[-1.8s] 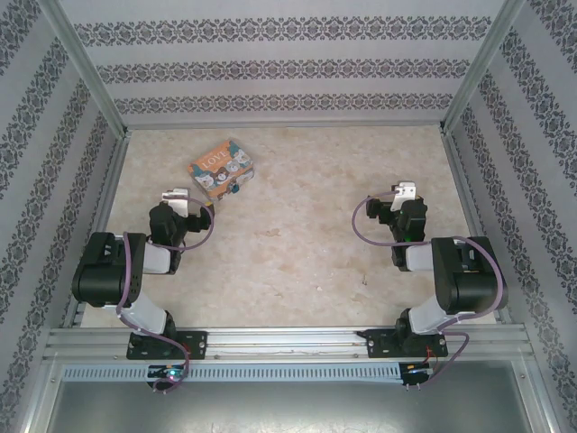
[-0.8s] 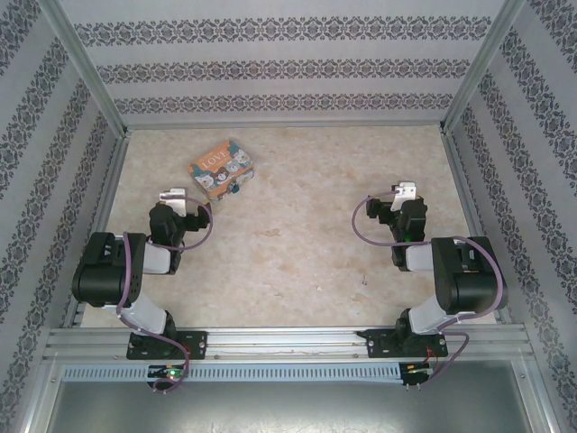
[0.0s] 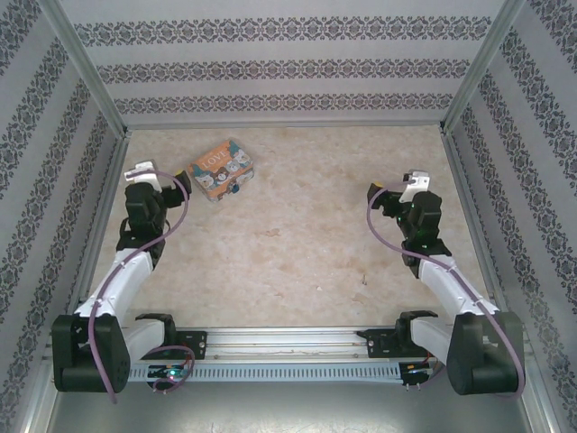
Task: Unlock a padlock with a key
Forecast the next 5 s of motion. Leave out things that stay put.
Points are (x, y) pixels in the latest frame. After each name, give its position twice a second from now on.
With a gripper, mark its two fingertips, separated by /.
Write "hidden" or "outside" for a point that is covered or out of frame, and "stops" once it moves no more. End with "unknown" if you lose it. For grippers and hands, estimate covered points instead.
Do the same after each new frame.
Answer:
orange LOVE tin box: (221, 170) (221, 170) (221, 170) (225, 168) (239, 172) (259, 182) (280, 196) (293, 205) stops
small blue padlock: (234, 188) (234, 188) (234, 188) (237, 187) (247, 193) (262, 204) (277, 218) (284, 226) stops
robot's left gripper: (147, 178)/(179, 170) (163, 183)/(186, 166) (189, 185)/(202, 166) (199, 178)/(207, 165) (206, 176)/(214, 168) (231, 179)/(239, 174) (261, 188)/(269, 186) (271, 188)/(279, 188) (262, 174)/(276, 173) (242, 183)/(257, 181) (232, 223)/(246, 219)
robot's right gripper: (377, 182)/(408, 185) (342, 176)/(366, 183) (325, 181)/(347, 187) (325, 182)/(347, 189) (325, 185)/(348, 192) (325, 187)/(348, 194) (326, 188)/(350, 194) (331, 190)/(355, 197) (349, 192)/(374, 203) (356, 231)/(374, 239) (356, 265)/(370, 269)

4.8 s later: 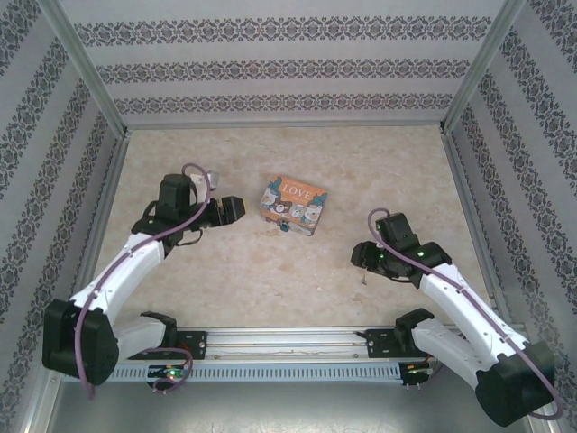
small metal key: (363, 281) hidden hidden hidden hidden hidden hidden (315, 233) (313, 233) (313, 231) (311, 226)
robot's left gripper: (233, 207)/(248, 204) (235, 233)/(248, 228) (237, 232)/(250, 228) (236, 230)/(250, 226) (236, 224)/(250, 221) (237, 221)/(250, 217) (262, 212)/(269, 209) (300, 219)/(306, 218) (312, 225)/(316, 224) (315, 222)/(315, 222) (309, 219)/(309, 219)
robot's right gripper: (355, 256)/(370, 261) (358, 271)/(369, 274) (358, 277)/(368, 279) (359, 282)/(365, 282) (359, 278)/(359, 278) (350, 264)/(350, 264) (331, 237)/(331, 236) (316, 235)/(316, 235) (314, 236)/(314, 235) (315, 232)/(315, 232) (323, 228)/(330, 225)

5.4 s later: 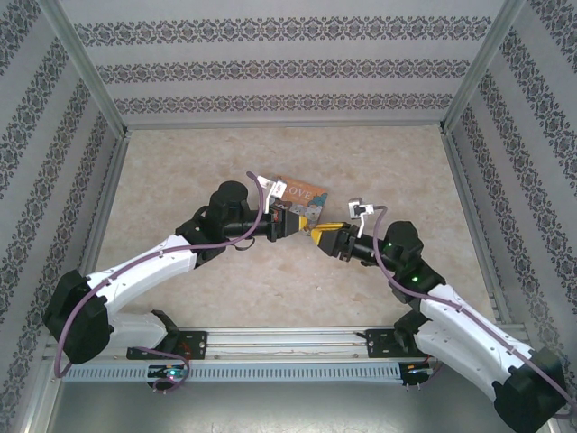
small metal key: (309, 225) (308, 226) (308, 226) (308, 226) (308, 226) (307, 226) (305, 226) (305, 224) (308, 217) (302, 208) (303, 207)
robot's left gripper: (308, 220)/(308, 220) (308, 221)/(308, 221) (309, 221)/(309, 221) (309, 222)/(309, 222) (309, 221)/(309, 221) (309, 221)/(309, 221) (308, 219)/(309, 220) (283, 209)/(298, 217) (252, 220)/(278, 228) (252, 224)/(277, 228) (261, 229)/(279, 232)
robot's right gripper: (312, 231)/(316, 227) (308, 231)/(311, 228) (306, 230)/(309, 228) (306, 229)/(307, 228) (306, 229)/(307, 228) (305, 229)/(306, 228) (305, 229)/(305, 229) (306, 229)/(306, 229) (311, 217)/(311, 217) (304, 207)/(304, 207) (305, 207)/(305, 207)

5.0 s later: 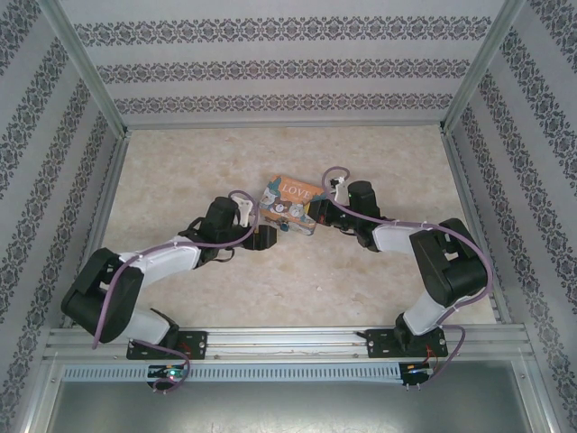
robot's left gripper: (261, 229)/(279, 232) (267, 227)/(282, 231) (272, 224)/(286, 228) (277, 224)/(289, 227) (279, 223)/(289, 225) (280, 223)/(290, 225) (281, 223)/(291, 226) (284, 223)/(294, 226) (286, 222)/(294, 224) (289, 224)/(294, 225) (289, 229)/(293, 229)
robot's right gripper: (305, 207)/(305, 207) (301, 211)/(301, 211) (301, 211)/(301, 211) (301, 211)/(301, 211) (301, 211)/(301, 211) (301, 211)/(301, 211) (301, 211)/(301, 211) (301, 211)/(301, 211) (301, 212)/(301, 212) (303, 214)/(303, 214) (313, 218)/(313, 218)

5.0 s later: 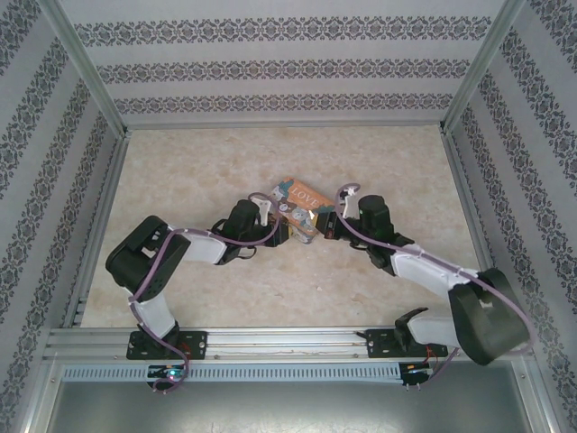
small metal key: (309, 216) (313, 235) (308, 244) (305, 244) (303, 243) (299, 238) stops
robot's right gripper: (313, 217)/(313, 217) (314, 237)/(314, 237) (310, 251)/(310, 251) (308, 247)/(308, 247) (306, 247)/(306, 247) (301, 241)/(301, 241) stops

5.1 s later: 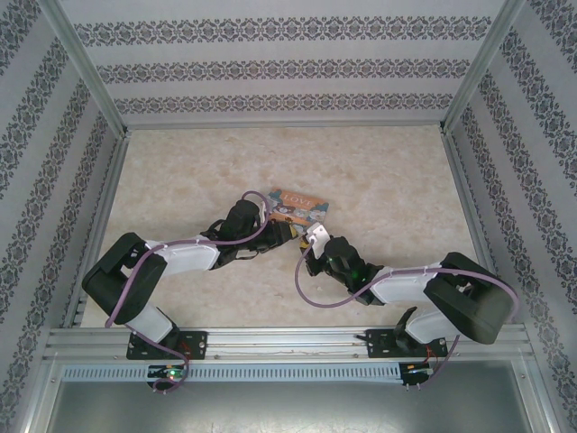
robot's right gripper: (302, 242)/(302, 242) (303, 241)/(303, 241) (301, 242)/(302, 242) (302, 241)/(302, 241) (302, 240)/(302, 240) (301, 240)/(301, 240) (303, 241)/(303, 241) (302, 241)/(302, 241) (301, 240)/(301, 240) (298, 237)/(298, 237) (294, 232)/(294, 232)

